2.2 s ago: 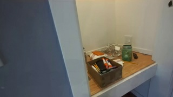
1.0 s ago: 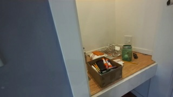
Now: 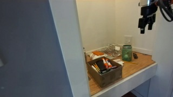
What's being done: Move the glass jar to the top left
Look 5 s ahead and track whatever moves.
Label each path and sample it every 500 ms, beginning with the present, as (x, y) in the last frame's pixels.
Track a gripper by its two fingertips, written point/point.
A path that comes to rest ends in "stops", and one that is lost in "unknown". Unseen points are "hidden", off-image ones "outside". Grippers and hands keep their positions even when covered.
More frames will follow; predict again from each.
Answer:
gripper: (150, 30)/(143, 33) (137, 35)/(130, 38) (133, 39)/(126, 42) (133, 39)/(126, 42) (132, 39)/(126, 43) (130, 43)/(124, 46) (127, 45)/(122, 48) (125, 47)/(121, 50) (125, 50)/(122, 51) (125, 50)/(124, 51) (125, 50)/(124, 50)

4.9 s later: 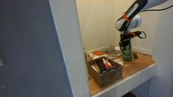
green glass jar: (127, 53) (127, 53) (125, 48) (117, 43) (113, 42) (108, 41) (97, 39) (90, 41) (89, 46) (90, 48) (90, 51)
gripper: (125, 50)/(124, 50) (125, 50)/(124, 50) (123, 44)/(122, 45) (116, 39)/(115, 40) (109, 38)/(109, 38) (109, 38)/(108, 38) (97, 35)/(97, 36) (91, 39)/(91, 39) (90, 44)/(90, 44) (91, 46)/(91, 46) (92, 50)/(92, 51)

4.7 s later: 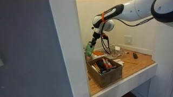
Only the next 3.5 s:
green glass jar: (90, 49) (91, 53) (90, 54) (89, 54) stops
gripper: (91, 47)/(91, 48) (92, 51)/(92, 52) (92, 52)/(92, 53) (91, 52)/(92, 53) (90, 48)/(92, 52) (92, 45)/(92, 48) (101, 42)/(101, 42) (109, 41)/(107, 41)

